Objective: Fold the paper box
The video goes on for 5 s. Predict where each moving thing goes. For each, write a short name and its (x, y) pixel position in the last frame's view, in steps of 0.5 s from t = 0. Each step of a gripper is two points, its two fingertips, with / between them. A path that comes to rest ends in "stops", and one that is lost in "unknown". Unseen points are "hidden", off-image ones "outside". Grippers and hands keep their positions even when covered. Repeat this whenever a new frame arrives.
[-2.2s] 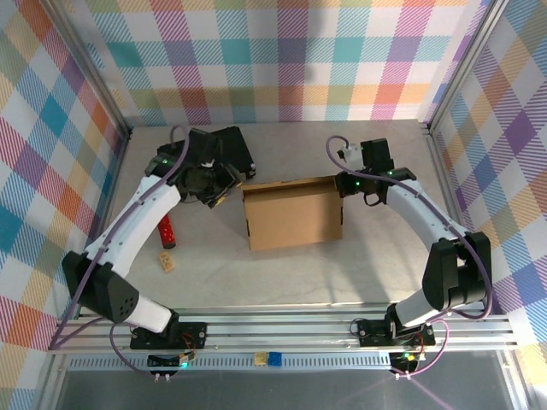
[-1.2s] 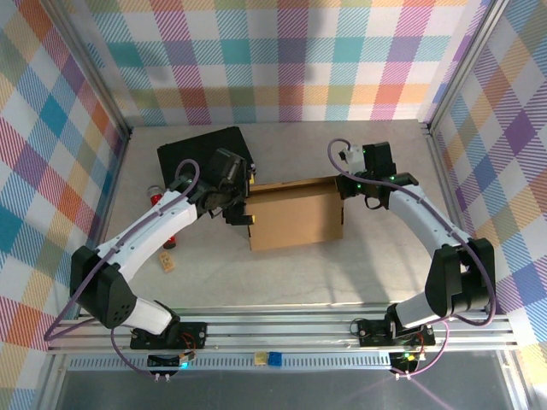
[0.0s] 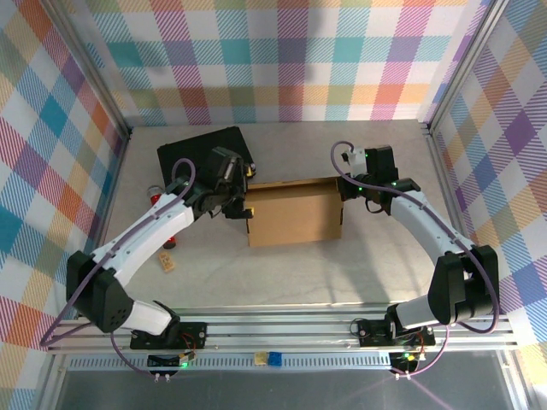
robot's left gripper: (251, 207)/(249, 177) (253, 207)/(252, 182) (250, 204)/(249, 187) (249, 203)/(249, 193) (248, 199)/(248, 198) (245, 214)/(244, 197) (238, 204)/(235, 176) (243, 211)/(241, 181) (250, 223)/(252, 194) (255, 222)/(257, 199) (253, 221)/(255, 201)
robot's right gripper: (339, 182)/(339, 182) (339, 183)/(339, 183) (336, 179)/(336, 179) (335, 182)/(335, 182) (334, 182)/(334, 182) (332, 181)/(332, 181) (332, 181)/(333, 181) (335, 182)/(335, 182) (337, 184)/(337, 184) (335, 185)/(338, 184) (330, 196)/(343, 190)

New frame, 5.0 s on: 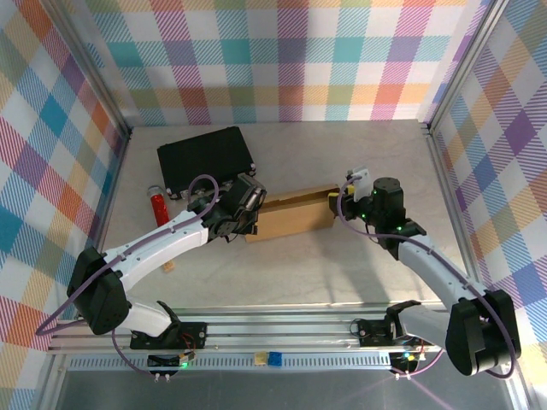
brown cardboard box: (290, 214) (290, 212) (290, 212) (289, 211) (289, 210) (288, 209) (287, 209) (290, 214) (298, 218) (301, 225) (298, 241)
robot's left gripper: (253, 221)/(255, 201) (252, 221)/(254, 201) (252, 221)/(254, 201) (252, 220)/(253, 201) (252, 220)/(253, 201) (252, 220)/(253, 202) (250, 223)/(253, 199) (219, 229)/(225, 202) (228, 229)/(237, 210) (235, 227)/(245, 208) (239, 231)/(251, 215)
robot's right gripper: (330, 196)/(343, 190) (328, 197)/(346, 191) (335, 169)/(351, 181) (332, 193)/(344, 208) (333, 187)/(342, 202) (330, 190)/(335, 200) (331, 191)/(334, 197) (332, 190)/(335, 195) (341, 191)/(345, 196) (354, 225)/(357, 229) (349, 242)/(351, 244)

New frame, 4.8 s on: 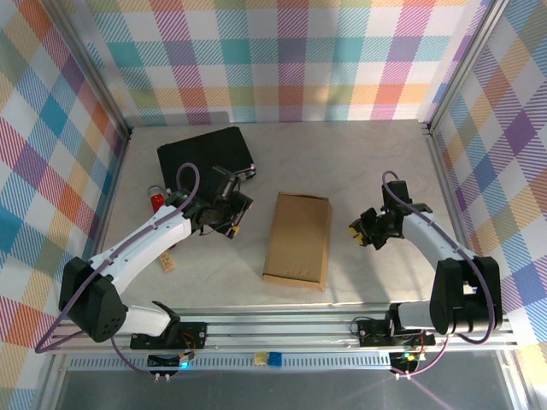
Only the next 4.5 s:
red glitter microphone: (162, 217) (162, 217) (162, 217) (162, 217) (162, 217) (162, 217) (162, 217) (163, 210) (164, 199) (164, 200)
robot's left gripper: (237, 226)/(248, 208) (244, 247)/(246, 245) (261, 259)/(262, 258) (260, 258)/(261, 258) (257, 255)/(260, 252) (220, 228)/(239, 209) (141, 220)/(175, 207) (164, 233)/(194, 228) (171, 206)/(199, 202) (171, 203)/(199, 200)
robot's right gripper: (351, 232)/(354, 237) (341, 277)/(341, 277) (325, 281)/(325, 281) (319, 274)/(319, 274) (322, 276)/(322, 276) (340, 225)/(357, 250) (366, 212)/(398, 218) (361, 220)/(391, 221) (359, 202)/(387, 201) (360, 198)/(387, 197)

